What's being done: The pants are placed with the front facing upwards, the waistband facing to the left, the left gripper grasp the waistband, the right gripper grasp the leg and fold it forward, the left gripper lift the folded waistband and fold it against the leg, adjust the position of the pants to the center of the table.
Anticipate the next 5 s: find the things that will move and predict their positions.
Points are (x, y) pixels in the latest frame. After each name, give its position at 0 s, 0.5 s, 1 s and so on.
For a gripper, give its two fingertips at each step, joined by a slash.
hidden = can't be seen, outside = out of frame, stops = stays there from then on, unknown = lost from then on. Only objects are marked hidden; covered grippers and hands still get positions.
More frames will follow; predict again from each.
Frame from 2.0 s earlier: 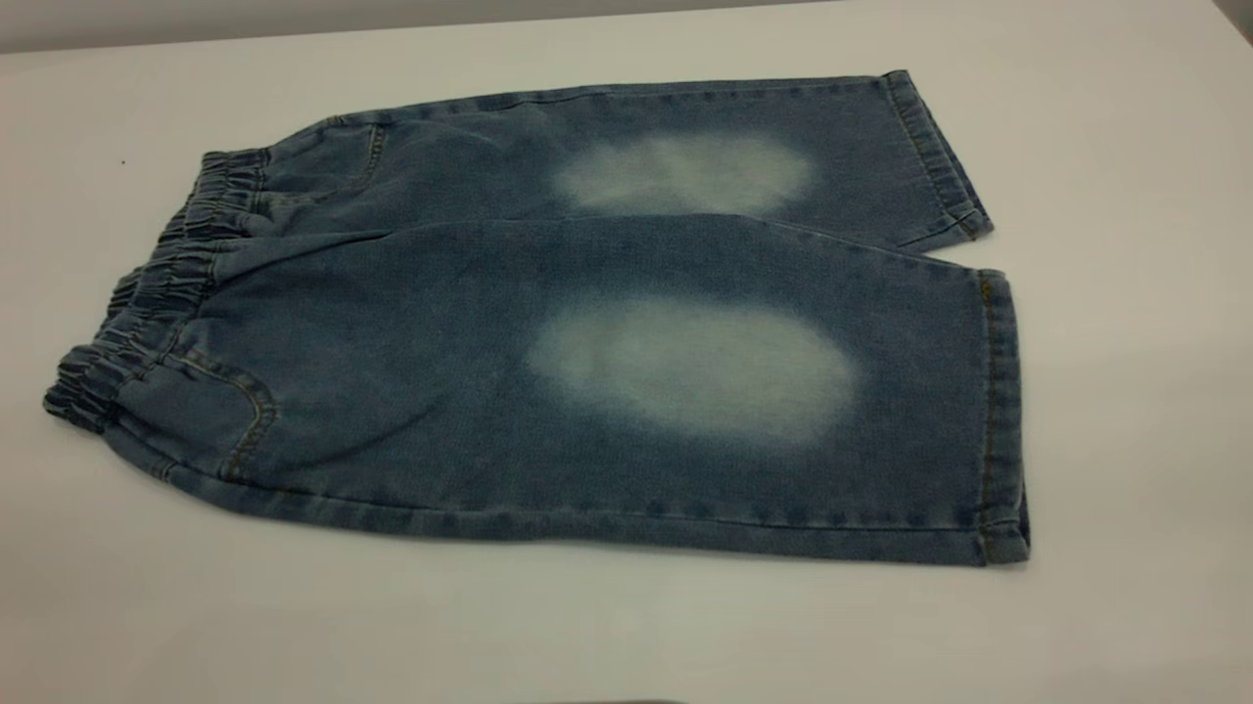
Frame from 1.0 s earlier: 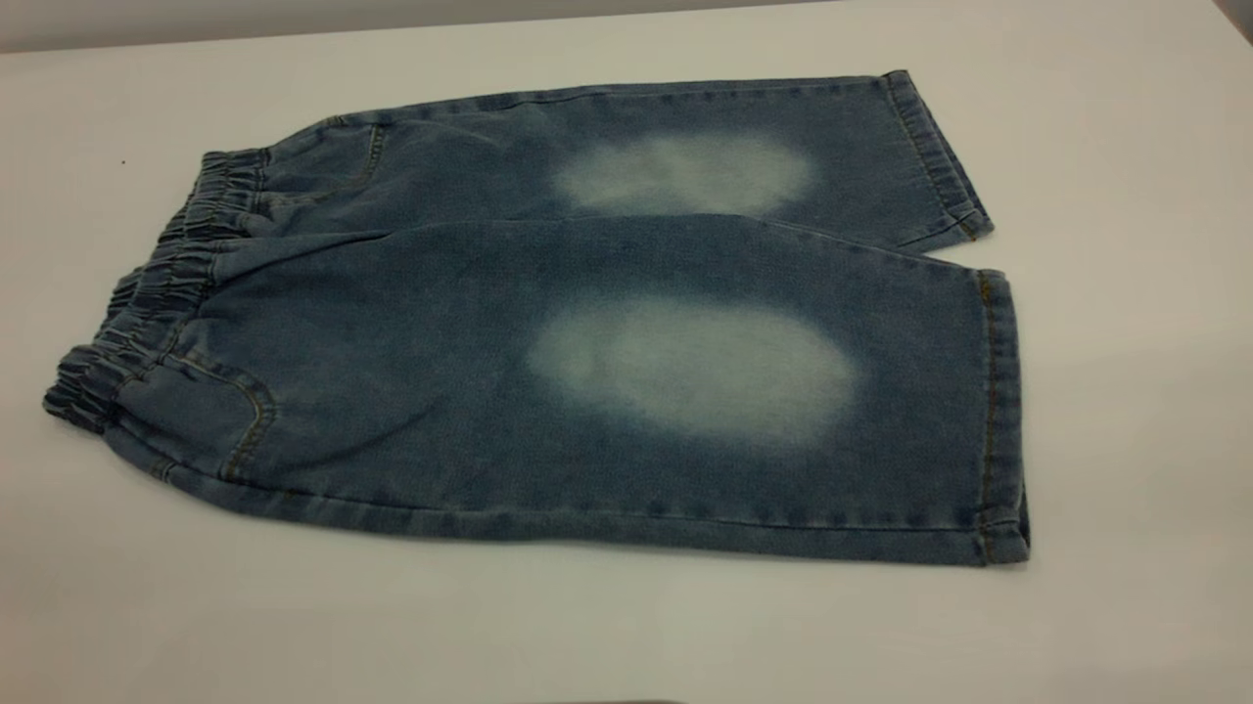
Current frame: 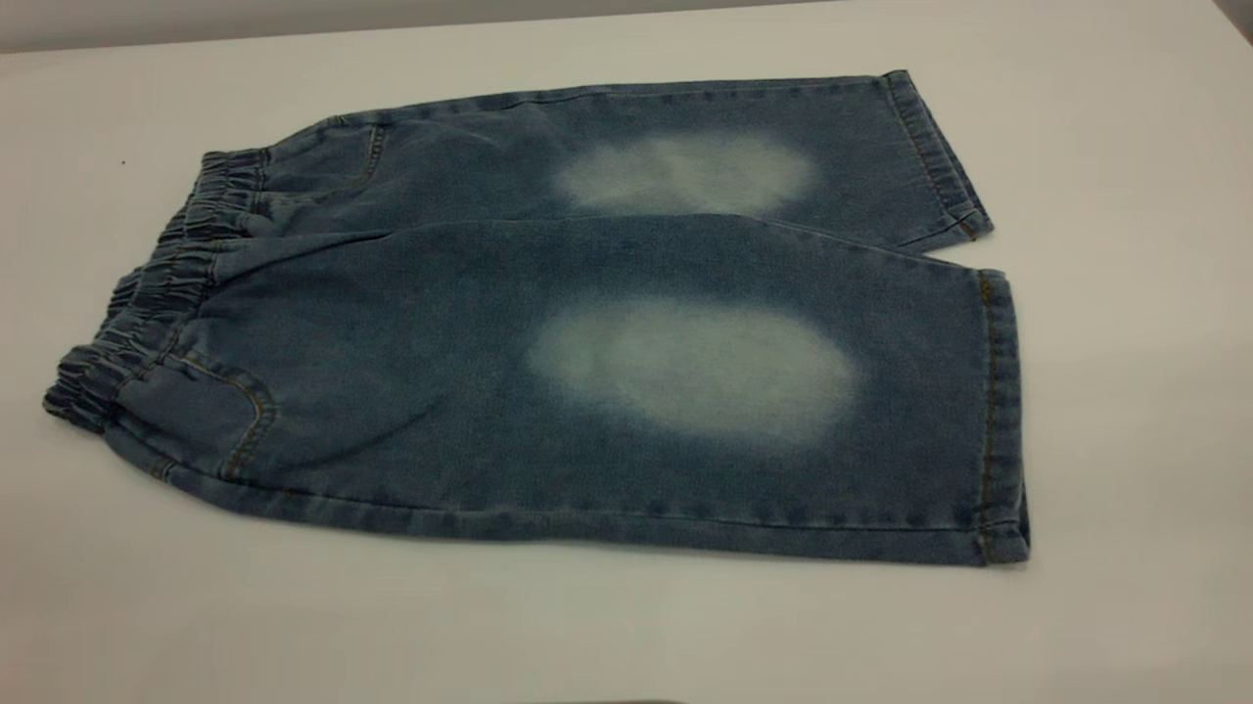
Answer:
robot's left gripper: outside outside outside outside/(37, 238) outside/(74, 345) (17, 379)/(103, 360) (45, 384)/(125, 364) (91, 335)/(98, 334) (101, 208)/(108, 207) (119, 183)/(125, 181) (119, 182)/(126, 181)
robot's right gripper: outside outside outside outside outside outside outside outside outside outside (1069, 408)/(1149, 377)

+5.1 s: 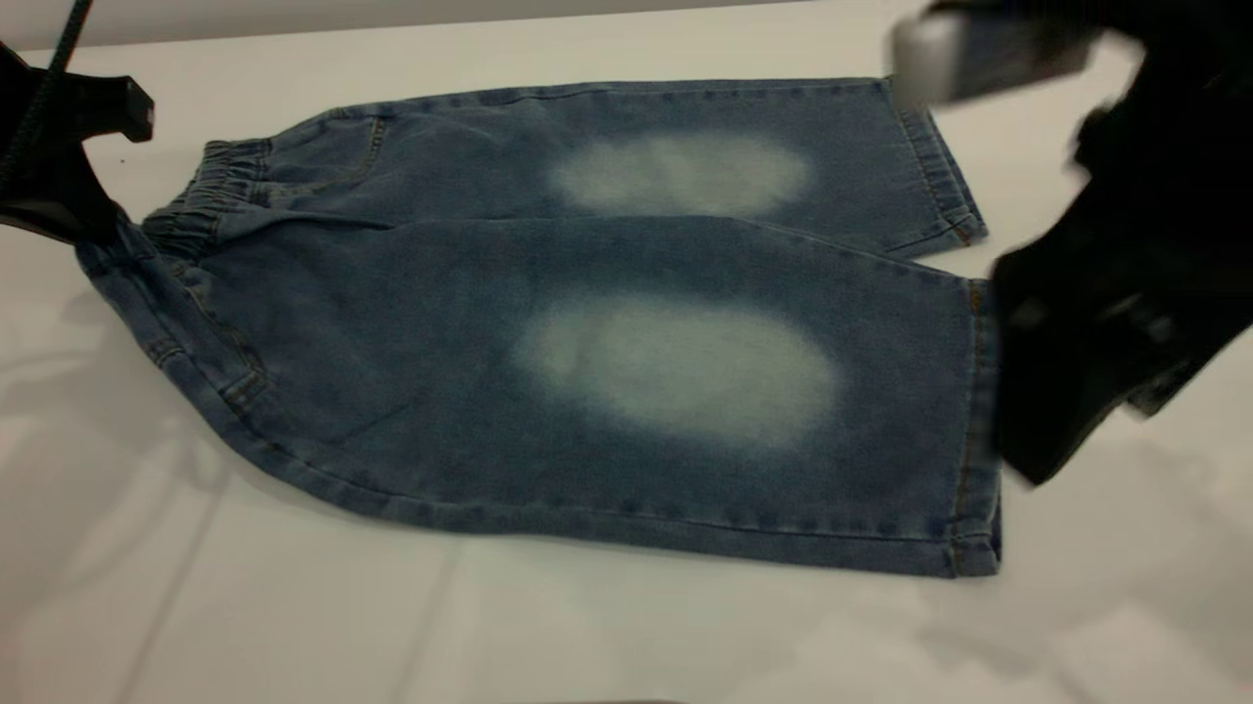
blue denim pants: (564, 319) (564, 319) (564, 319) (562, 316) (555, 306) (548, 279) (542, 206) (542, 146) (539, 127) (547, 122) (548, 121)
robot's left gripper: (119, 182)/(126, 181) (120, 182)/(127, 181) (120, 182)/(127, 181) (121, 182)/(128, 181) (121, 182)/(128, 181) (117, 134)/(123, 133) outside outside outside outside outside
robot's right gripper: (1031, 436)/(1109, 400) (974, 536)/(1054, 502) (944, 542)/(1022, 510) (922, 560)/(995, 528) (953, 542)/(958, 540) (887, 349)/(892, 347) (878, 150)/(882, 150) outside (866, 7)/(871, 7) outside outside

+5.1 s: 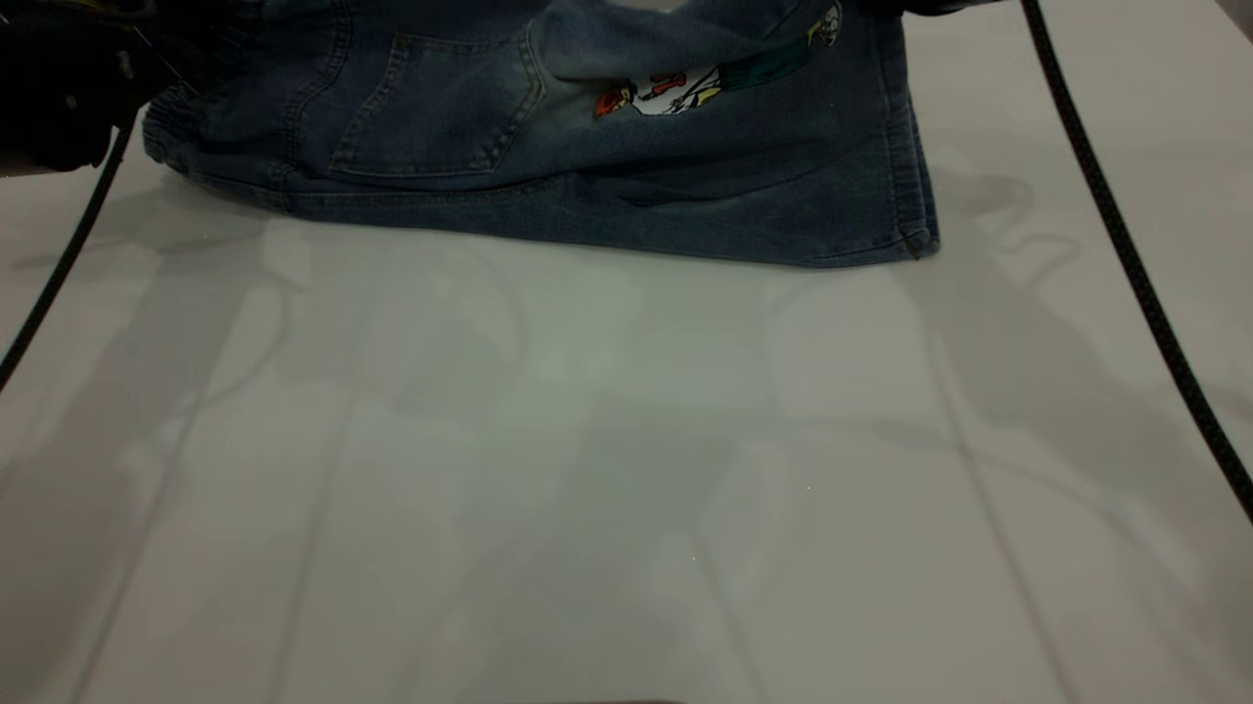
blue denim pants: (548, 121) (552, 143) (552, 147) (552, 147) (552, 147) (552, 147) (552, 147) (552, 147) (552, 147) (562, 139) (578, 127)
robot's left gripper: outside outside (280, 8)/outside (57, 4)/(125, 12) (140, 15)/(200, 24) outside (145, 28)/(199, 33) (199, 49)/(247, 50) (212, 85)/(259, 85) (251, 88)/(260, 87) outside
robot's right gripper: outside outside (826, 44)/(906, 43) outside outside (687, 47)/(767, 45) (667, 69)/(746, 64) (673, 120)/(751, 114) (670, 102)/(748, 95) (664, 22)/(742, 19) (680, 111)/(752, 105)

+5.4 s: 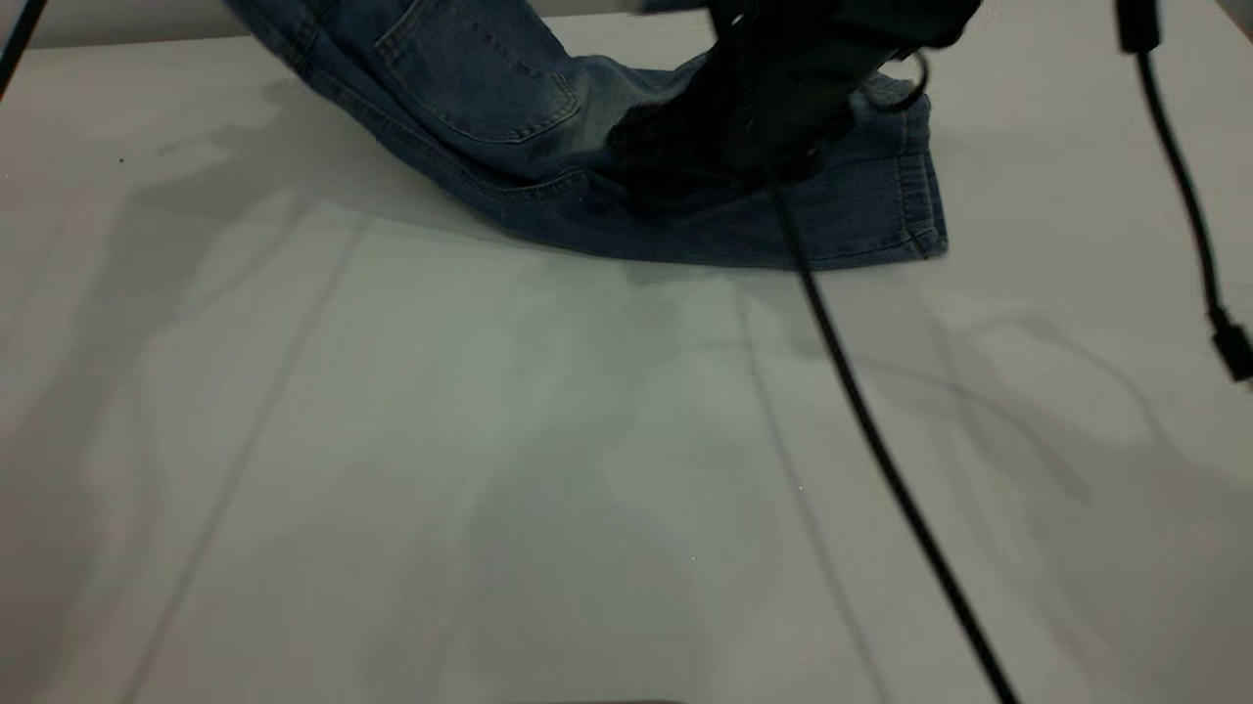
blue denim pants: (591, 117) (617, 129) (642, 140) (670, 155) (703, 174) (736, 193) (748, 199) (748, 204) (679, 223) (629, 230) (621, 231)
robot's left gripper: outside outside outside outside outside outside (695, 16)/(746, 63) (699, 150)/(730, 204) (612, 214)/(672, 247) (575, 155)/(640, 188) outside
robot's right gripper: (658, 183)/(727, 176) (546, 225)/(617, 212) outside outside outside outside outside outside outside outside outside

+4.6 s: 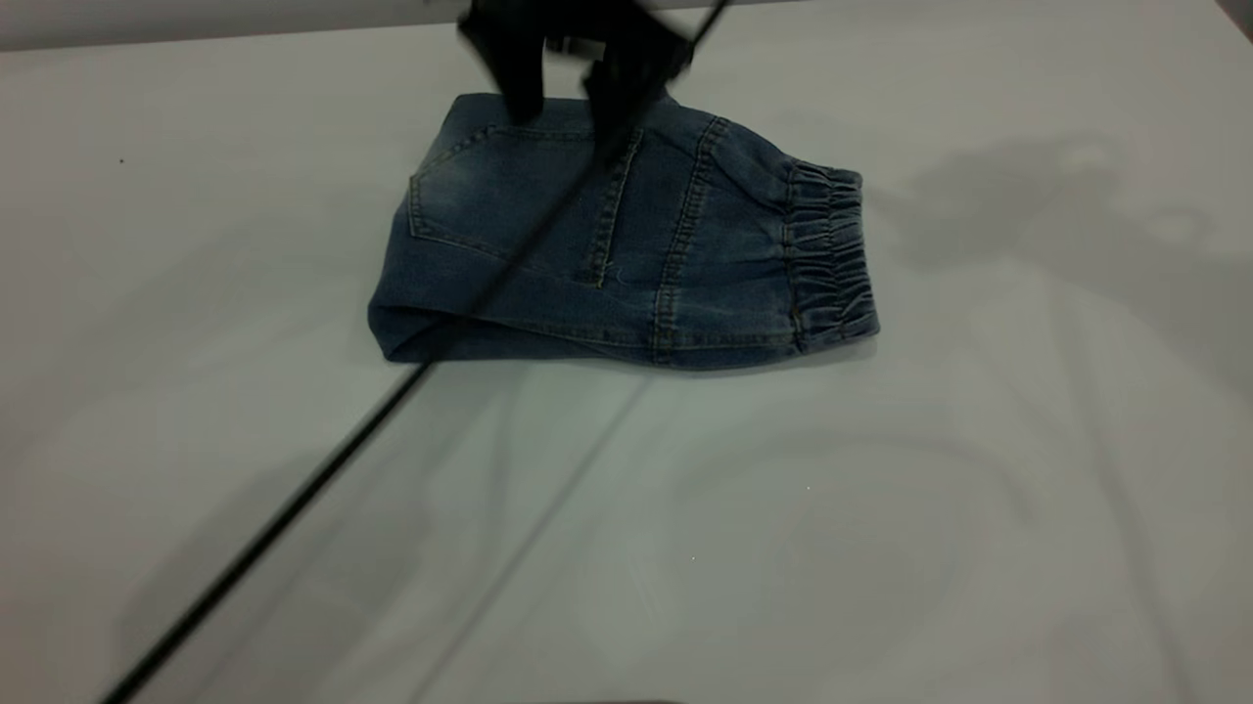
robot's left gripper: (593, 89)/(661, 121) outside outside outside outside outside outside outside outside outside outside

